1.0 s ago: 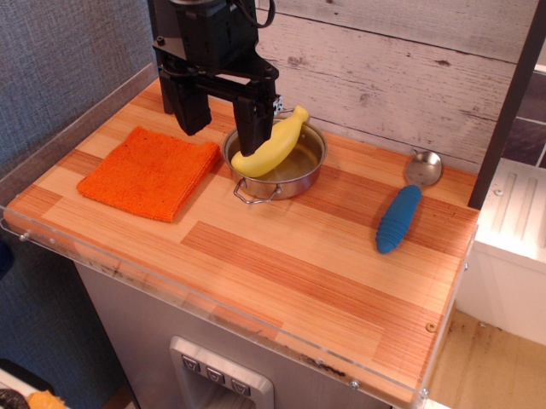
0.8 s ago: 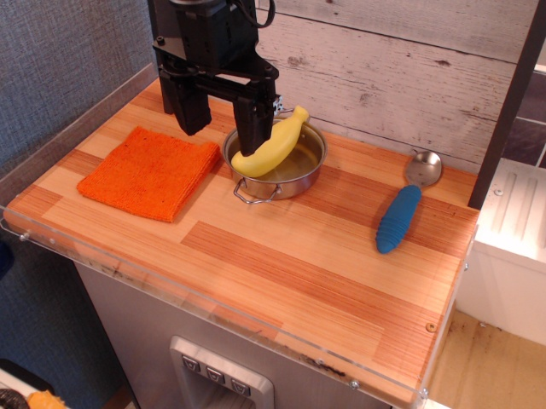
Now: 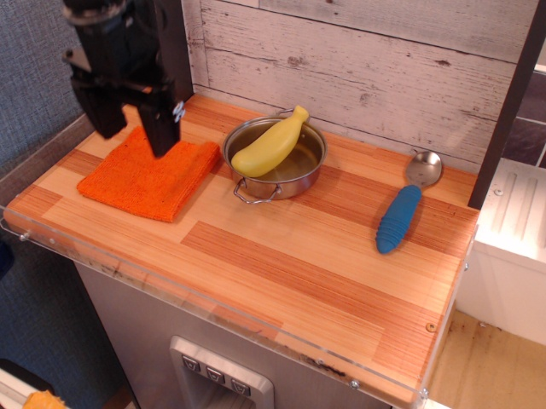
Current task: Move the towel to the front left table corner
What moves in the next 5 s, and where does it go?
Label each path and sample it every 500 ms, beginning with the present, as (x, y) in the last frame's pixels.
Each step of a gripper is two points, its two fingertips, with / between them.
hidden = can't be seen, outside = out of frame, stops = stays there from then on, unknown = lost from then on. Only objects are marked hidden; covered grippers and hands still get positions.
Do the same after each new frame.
orange towel: (149, 174) (149, 174) (149, 174) (149, 174) (149, 174) (151, 209) (195, 245) (264, 263) (334, 280) (338, 297) (334, 300)
black robot gripper: (109, 136)/(161, 155) (101, 146)/(149, 163) (108, 153)/(154, 167) (112, 171)/(155, 187) (113, 171)/(155, 188) (111, 204)/(157, 225) (149, 242)/(200, 264) (217, 258)/(272, 283) (285, 273)/(343, 302) (279, 259)/(342, 283) (264, 212)/(332, 232)

